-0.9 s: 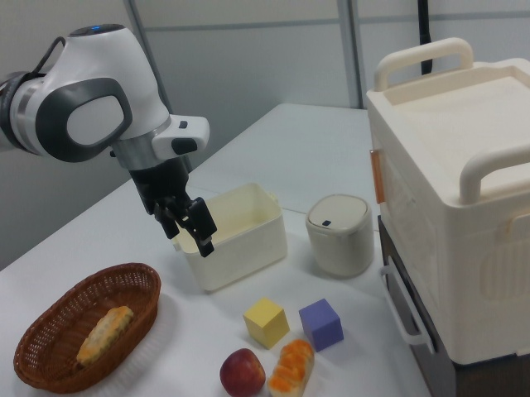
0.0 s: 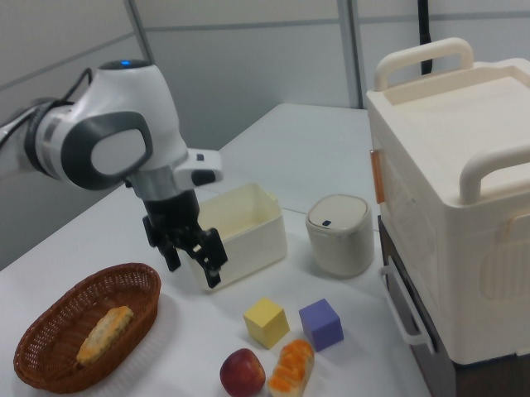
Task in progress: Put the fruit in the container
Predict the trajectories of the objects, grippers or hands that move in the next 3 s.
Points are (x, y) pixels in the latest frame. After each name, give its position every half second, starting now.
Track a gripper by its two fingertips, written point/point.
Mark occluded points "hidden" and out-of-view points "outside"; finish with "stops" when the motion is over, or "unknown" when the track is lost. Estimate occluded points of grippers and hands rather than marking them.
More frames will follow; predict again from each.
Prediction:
red apple: (243, 374) (243, 374) (241, 364) (238, 347) (237, 338) hidden hidden
gripper: (215, 285)/(179, 270) (242, 326)/(203, 310) (264, 375)/(226, 357) (263, 379)/(231, 363) (239, 280)/(208, 270) (209, 205)/(181, 201) (217, 202)/(186, 198)

